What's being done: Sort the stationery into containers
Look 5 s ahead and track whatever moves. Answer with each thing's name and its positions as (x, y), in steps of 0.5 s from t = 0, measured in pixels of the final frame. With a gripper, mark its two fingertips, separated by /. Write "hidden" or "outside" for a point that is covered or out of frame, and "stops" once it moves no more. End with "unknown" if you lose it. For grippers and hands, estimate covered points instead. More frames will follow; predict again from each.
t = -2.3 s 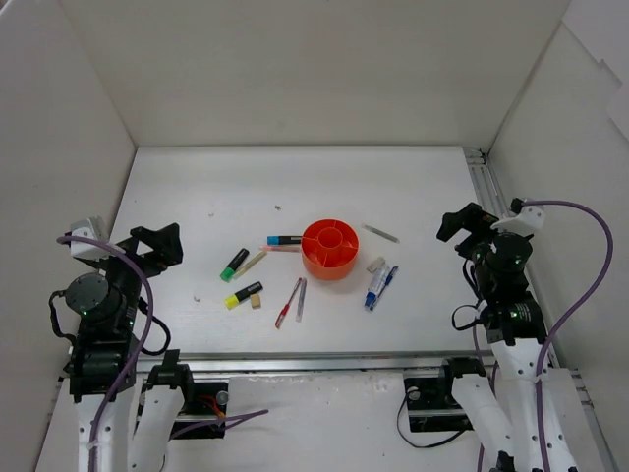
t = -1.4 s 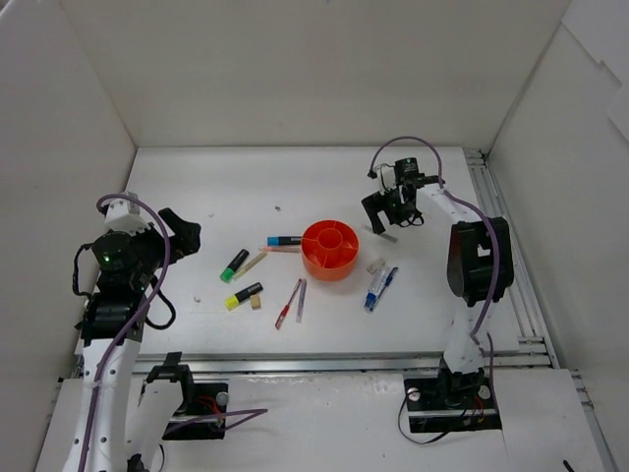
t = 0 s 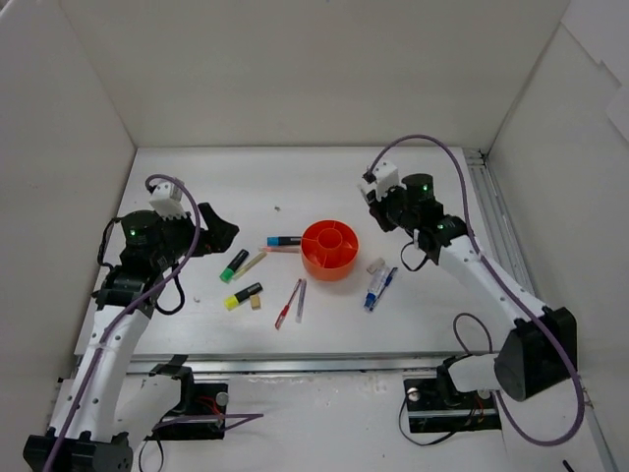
grey-green pastel pen: (368, 199) (330, 206) (321, 206) (324, 217) (325, 229) (325, 235) stops
robot's left gripper: (207, 229)/(237, 226) (227, 233)/(257, 235) (221, 239)/(253, 240) (218, 243)/(250, 242) (218, 244)/(250, 243) (214, 246)/(247, 245) (210, 266)/(243, 259) (209, 277)/(242, 269) (211, 280)/(243, 271) (215, 275)/(247, 267) (214, 273)/(246, 265)
robot's right gripper: (372, 210)/(373, 209) (328, 216)/(328, 216) (320, 215)/(321, 215) (326, 226)/(327, 225) (323, 239)/(333, 232) (313, 237)/(341, 218) (303, 296)/(328, 271) (282, 340)/(295, 307) (294, 328)/(315, 300) (289, 322)/(315, 304) (308, 308)/(312, 306)

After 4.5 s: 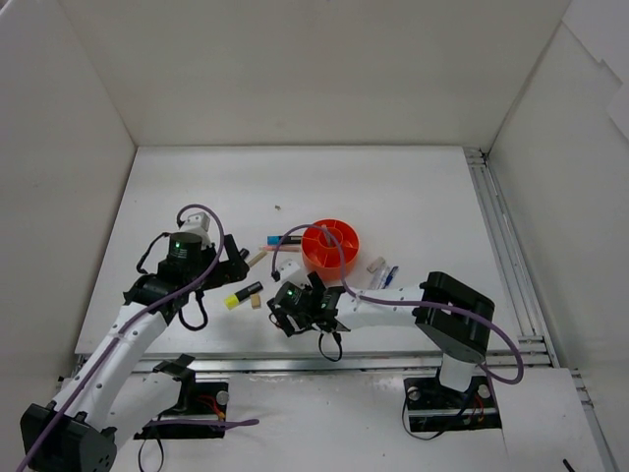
lilac pastel pen: hidden hidden hidden (297, 290) (295, 288) (295, 285) (280, 262) (278, 241) (279, 226) (283, 225) (287, 224)
robot's left gripper: (215, 275)/(247, 267) (214, 273)/(246, 265) (230, 270)/(260, 266) (274, 268)/(295, 272) (289, 265)/(296, 267) (295, 265)/(296, 265) (278, 246)/(279, 246) (265, 219)/(265, 218) (271, 208)/(272, 208) (279, 209)/(280, 209) (280, 215)/(281, 215)
robot's right gripper: (289, 321)/(314, 305) (309, 307)/(311, 307) (320, 310)/(322, 309) (306, 302)/(307, 300) (301, 297)/(302, 295) (303, 296)/(305, 294) (289, 287)/(318, 264) (304, 243)/(330, 242) (300, 223)/(314, 240) (287, 210)/(294, 226) (293, 207)/(294, 208)

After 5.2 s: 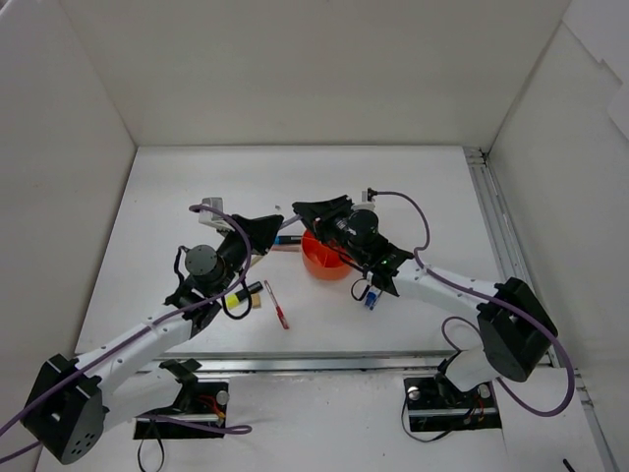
lilac pastel pen: (288, 222) (295, 220) (316, 213) (329, 223) hidden hidden hidden hidden (336, 236) stops
robot's left gripper: (280, 216)/(281, 216) (262, 228)/(287, 226) (222, 233)/(252, 223) (225, 256)/(252, 245) (222, 255)/(250, 246) (219, 264)/(247, 253) (207, 286)/(234, 269) (222, 280)/(252, 272) (238, 255)/(268, 260) (249, 256)/(269, 263) (261, 262)/(262, 262)
robot's right gripper: (293, 207)/(294, 209) (294, 205)/(295, 206) (317, 185)/(319, 185) (320, 199)/(322, 198) (326, 207)/(328, 206) (317, 218)/(331, 213) (269, 238)/(289, 206) (300, 259)/(324, 233) (332, 258)/(363, 236) (351, 260)/(384, 241) (356, 257)/(391, 240)

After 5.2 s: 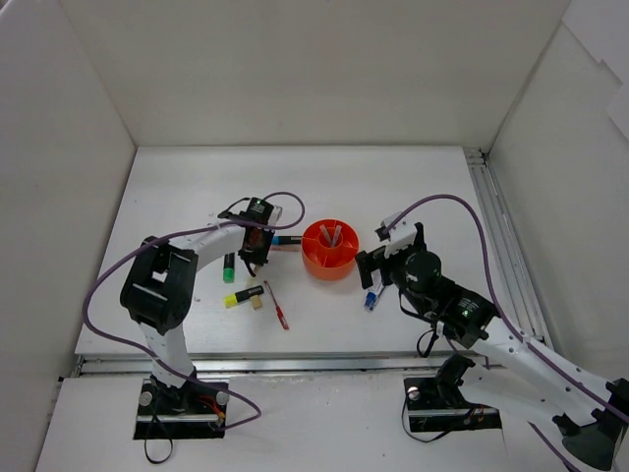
yellow pastel pen: (257, 266) (260, 250) (275, 241) (288, 251) (291, 254) (291, 257) (298, 256) (323, 241) (335, 231) (332, 229) hidden
robot's left gripper: (261, 264)/(262, 264) (264, 231)/(265, 231) (281, 237)/(282, 237) (293, 247)/(293, 247) (294, 251)/(295, 251) (294, 255)/(295, 255) (269, 252)/(300, 246) (219, 250)/(252, 239) (212, 249)/(246, 239) (215, 251)/(249, 243) (223, 252)/(255, 242)
robot's right gripper: (356, 258)/(391, 240) (339, 272)/(368, 246) (299, 285)/(311, 249) (278, 286)/(282, 253) (273, 278)/(274, 259) (270, 268)/(270, 266) (280, 258)/(281, 256) (332, 222)/(334, 220) (330, 214)/(331, 213) (320, 217)/(322, 216) (318, 223)/(336, 211)

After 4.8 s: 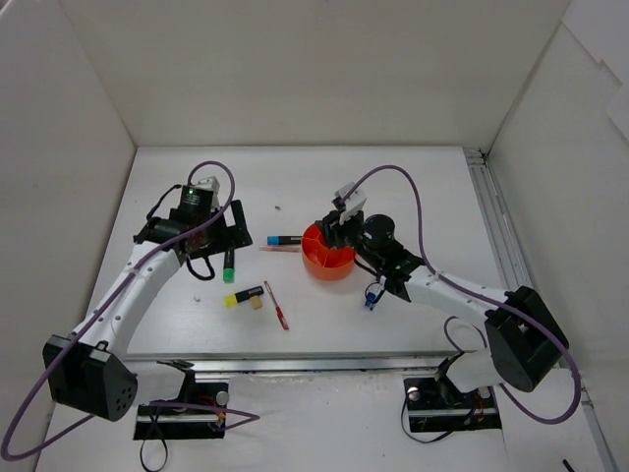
pink pastel pen: (280, 249) (280, 249) (280, 249) (280, 249) (280, 249) (280, 251) (282, 264) (277, 255) (283, 246) (291, 263) (293, 276)
robot's left gripper: (217, 250)/(251, 241) (239, 254)/(267, 239) (261, 240)/(290, 251) (262, 238)/(286, 253) (265, 245)/(287, 259) (267, 257)/(280, 265) (274, 270)/(278, 272) (273, 261)/(274, 261) (282, 254)/(283, 254) (290, 274)/(291, 274) (289, 287)/(290, 287)
robot's right gripper: (318, 221)/(328, 214) (327, 226)/(358, 208) (344, 232)/(378, 216) (350, 234)/(384, 218) (352, 235)/(387, 219) (355, 234)/(389, 218) (355, 235)/(390, 219) (351, 247)/(383, 226) (323, 281)/(339, 244) (303, 281)/(310, 244) (291, 282)/(292, 256)

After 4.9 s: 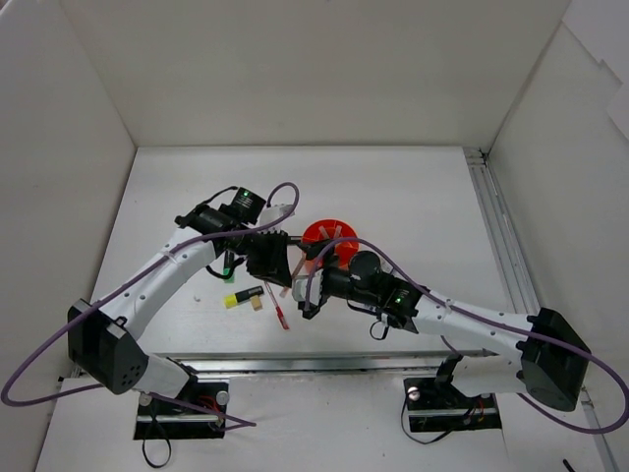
pink pastel pen: (294, 275) (292, 276) (293, 276) (295, 274) (314, 248) (326, 228) (326, 224) (327, 229) (333, 239) stops
robot's left gripper: (290, 285)/(291, 285) (288, 286)/(289, 286) (287, 286)/(288, 286) (280, 283)/(300, 284) (246, 246)/(278, 244) (191, 249)/(227, 239) (194, 253)/(230, 242) (193, 255)/(229, 243) (193, 262)/(228, 249) (207, 276)/(241, 264) (218, 276)/(250, 265)
robot's right gripper: (294, 285)/(296, 248) (290, 280)/(290, 274) (288, 281)/(288, 278) (291, 277)/(291, 275) (303, 254)/(303, 252) (328, 226)/(329, 224) (323, 228)/(325, 227) (325, 232)/(326, 231) (320, 231)/(340, 213) (330, 246)/(357, 224) (372, 261)/(407, 260)

